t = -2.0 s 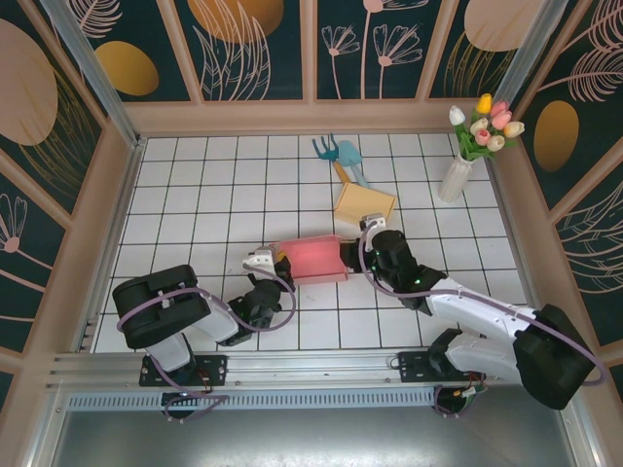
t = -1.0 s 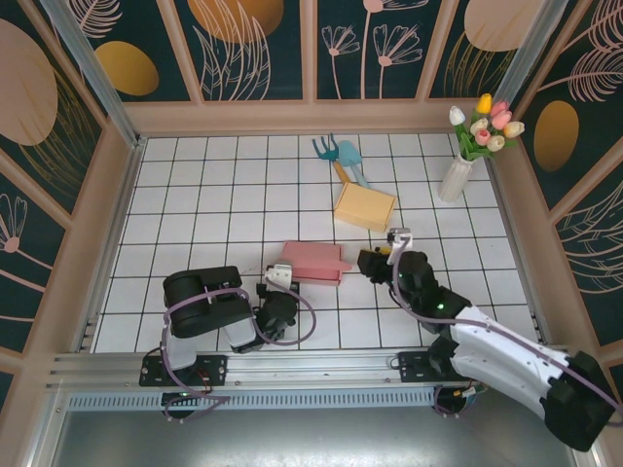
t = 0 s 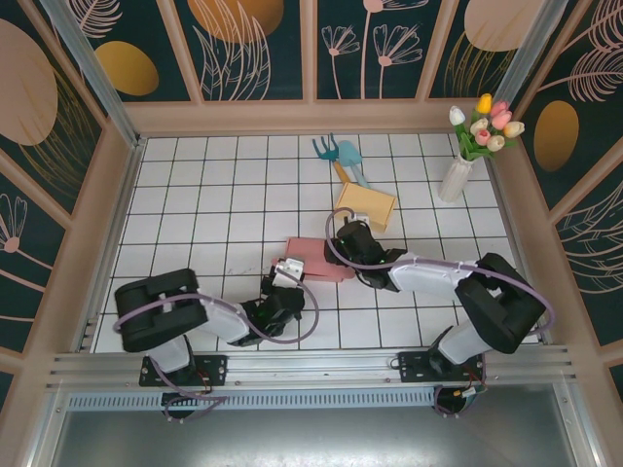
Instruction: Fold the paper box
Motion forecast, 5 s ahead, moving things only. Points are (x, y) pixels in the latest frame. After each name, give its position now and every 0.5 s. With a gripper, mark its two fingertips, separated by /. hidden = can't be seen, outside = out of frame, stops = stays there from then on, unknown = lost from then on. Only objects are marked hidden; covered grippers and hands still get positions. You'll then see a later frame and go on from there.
robot's left gripper: (285, 262)/(296, 265) (279, 274)/(291, 277) (262, 266)/(281, 270) (274, 262)/(292, 265) (276, 268)/(294, 271) (276, 270)/(295, 272) (273, 263)/(294, 265) (256, 269)/(290, 265) (261, 274)/(292, 264) (271, 274)/(297, 266) (277, 276)/(298, 268)
robot's right gripper: (332, 245)/(354, 244) (331, 242)/(352, 242) (329, 244)/(350, 244) (325, 249)/(347, 248) (325, 260)/(347, 258) (340, 261)/(358, 262) (331, 258)/(349, 257) (326, 254)/(344, 254) stops

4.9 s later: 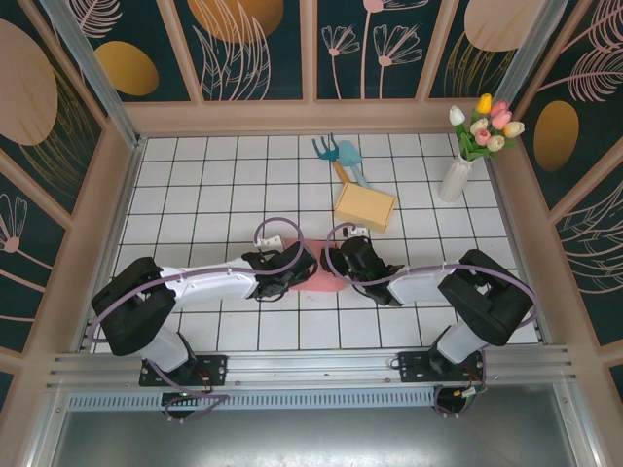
robot's right gripper: (326, 252)/(344, 252) (326, 251)/(344, 251) (327, 256)/(345, 256) (329, 270)/(346, 269) (328, 281)/(342, 280) (329, 281)/(340, 280) (328, 282)/(338, 281) (328, 284)/(338, 282) (328, 286)/(338, 284) (334, 286)/(344, 283) (339, 271)/(357, 269)

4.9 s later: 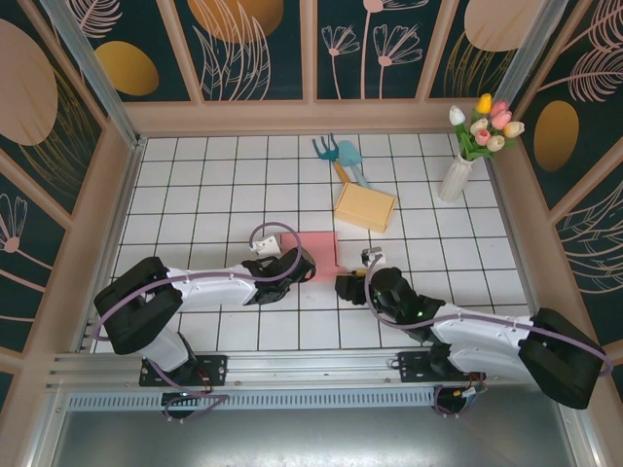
robot's left gripper: (277, 270)/(295, 261) (277, 270)/(295, 261) (267, 272)/(293, 259) (270, 266)/(298, 247) stops
robot's right gripper: (338, 276)/(353, 273) (337, 247)/(357, 246) (326, 247)/(339, 246) (326, 247)/(339, 246) (326, 247)/(339, 247) (326, 247)/(339, 246) (326, 247)/(339, 246) (327, 253)/(340, 252) (329, 262)/(343, 260) (329, 268)/(343, 266) (328, 270)/(340, 268)

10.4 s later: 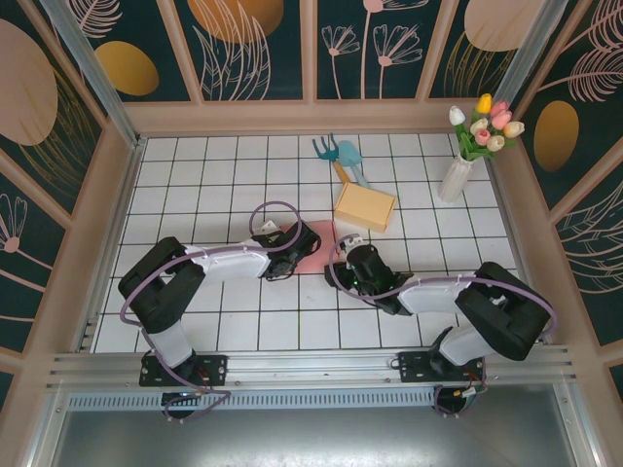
robot's right gripper: (328, 267)/(340, 264) (330, 266)/(340, 263) (330, 266)/(341, 263) (335, 265)/(349, 262) (343, 262)/(353, 260) (341, 264)/(350, 263) (335, 264)/(345, 262) (334, 257)/(344, 256) stops

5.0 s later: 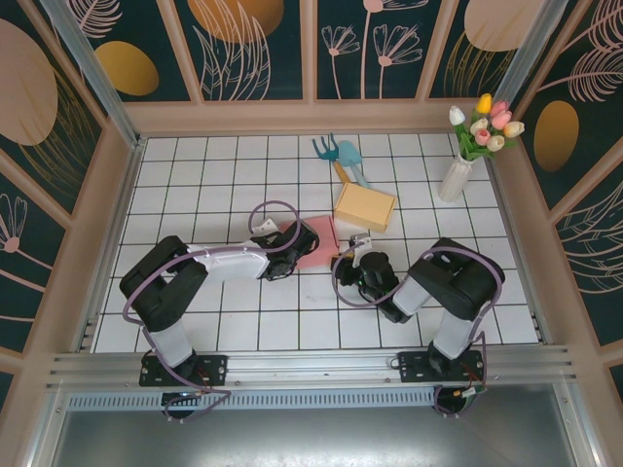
pink paper box: (308, 243) (303, 240) (298, 237) stops
robot's left gripper: (279, 257)/(298, 240) (276, 255)/(294, 238) (271, 254)/(290, 237) (268, 252)/(287, 236) (267, 253)/(286, 236) (268, 253)/(287, 237) (268, 251)/(289, 237) (259, 250)/(287, 239) (257, 213)/(283, 211) (282, 215)/(300, 215) (290, 217)/(304, 215)
robot's right gripper: (334, 257)/(340, 255) (330, 248)/(338, 247) (322, 242)/(332, 242) (316, 239)/(327, 239) (317, 243)/(329, 242) (320, 244)/(327, 244) (314, 242)/(320, 242) (327, 250)/(328, 250) (328, 238)/(329, 238) (324, 233)/(324, 233) (323, 231)/(324, 232)

